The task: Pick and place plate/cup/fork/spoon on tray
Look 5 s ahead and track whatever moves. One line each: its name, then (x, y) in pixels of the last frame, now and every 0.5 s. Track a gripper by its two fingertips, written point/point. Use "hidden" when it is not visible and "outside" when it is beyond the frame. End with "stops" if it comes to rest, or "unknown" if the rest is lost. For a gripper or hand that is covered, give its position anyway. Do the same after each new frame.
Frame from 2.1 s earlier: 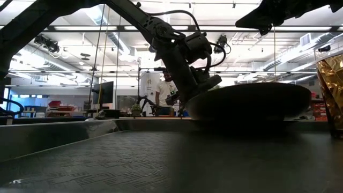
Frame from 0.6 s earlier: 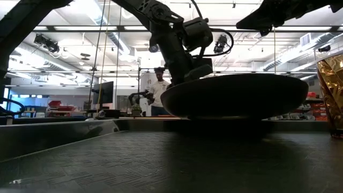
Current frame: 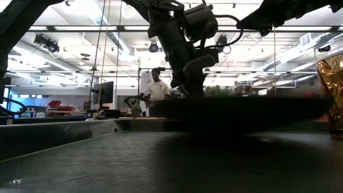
black plate: (240, 114) (247, 127) (243, 129) (240, 130) (256, 128) (257, 127) (257, 127) (257, 127) (257, 127) (257, 127) (261, 126)
robot's left gripper: (204, 110)/(204, 110) (206, 112)/(206, 111) (208, 111)/(208, 111) (213, 109)/(213, 109) (222, 104)/(223, 104) (220, 105)/(225, 103) (203, 95)/(210, 91) (176, 88)/(180, 85) (138, 100)/(136, 95) (140, 114)/(138, 113) (162, 115)/(163, 115)

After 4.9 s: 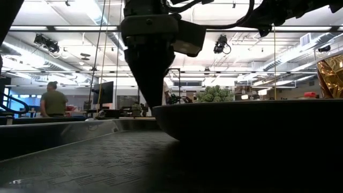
black plate: (260, 126) (267, 125) stops
robot's left gripper: (158, 115)/(159, 115) (167, 114)/(168, 113) (154, 108)/(152, 109) (147, 98)/(142, 103) (151, 82)/(148, 88) (150, 88)/(148, 92) (159, 77)/(159, 81) (167, 65)/(169, 67) stops
robot's right gripper: (239, 23)/(239, 24) (239, 23)/(239, 24) (244, 15)/(244, 16) (256, 2)/(255, 3) outside outside outside outside outside outside outside

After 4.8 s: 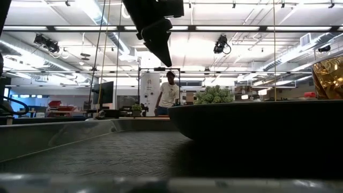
black plate: (265, 125) (265, 125) (265, 125) (265, 125) (265, 125) (265, 125) (268, 125) (278, 124) stops
gold foil cup: (332, 96) (330, 96) (328, 97) (326, 97) stops
robot's left gripper: (169, 64)/(171, 66) (169, 64)/(171, 66) (170, 66)/(172, 67) (168, 69)/(168, 68) (154, 84)/(153, 80) (153, 109)/(154, 106) (162, 118)/(165, 115) (177, 127)/(181, 124) (151, 110)/(153, 107) (120, 96)/(123, 98) (130, 82)/(136, 82)
robot's right gripper: outside outside outside outside outside (304, 22)/(303, 22) (303, 19)/(302, 19) (303, 15)/(303, 15) (305, 15)/(304, 15) (280, 19)/(280, 19) (268, 25)/(268, 25)

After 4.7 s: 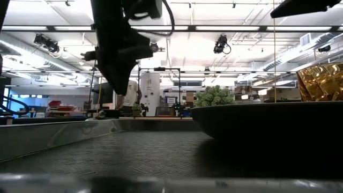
robot's left gripper: (120, 95)/(124, 96) (140, 80)/(146, 80) (144, 85)/(152, 84) (138, 92)/(147, 92) (122, 105)/(133, 105) (112, 109)/(124, 111) (106, 121)/(117, 122) (111, 123)/(122, 123) (110, 124)/(121, 124) (109, 128)/(120, 129) (117, 128)/(121, 128)
robot's right gripper: (273, 17)/(272, 17) (268, 14)/(268, 14) (281, 30)/(281, 29) outside outside (273, 4)/(273, 5) (272, 10)/(272, 10) (271, 8)/(270, 8) (272, 6)/(271, 6) stops

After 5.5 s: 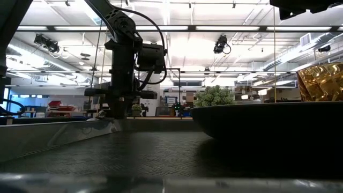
fork with orange handle: hidden (124, 118) (126, 106) (147, 82) (193, 49) (166, 77) (154, 100) (153, 119) (151, 139) (151, 143) (151, 143)
robot's left gripper: (121, 128)/(122, 128) (124, 120)/(126, 120) (132, 106)/(134, 106) (158, 84)/(160, 83) (199, 54)/(202, 51) (184, 73)/(187, 72) (172, 115)/(176, 113) (159, 122)/(163, 121) (153, 124)/(168, 118) (133, 128)/(142, 124) (121, 126)/(119, 123)

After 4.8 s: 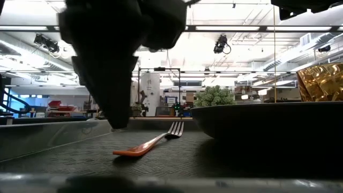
fork with orange handle: (151, 143) (151, 143) (151, 143) (151, 143) (151, 143) (151, 143) (151, 143) (154, 144) (158, 145) (161, 144) (164, 144)
robot's left gripper: (120, 128)/(122, 124) (120, 144)/(119, 143) (132, 139)/(134, 137) (150, 137)/(155, 136) (157, 133)/(163, 131) (147, 136)/(155, 134) (143, 137)/(149, 136) (91, 147)/(89, 146) (120, 165)/(121, 164) (126, 157)/(127, 156) (148, 146)/(151, 143)

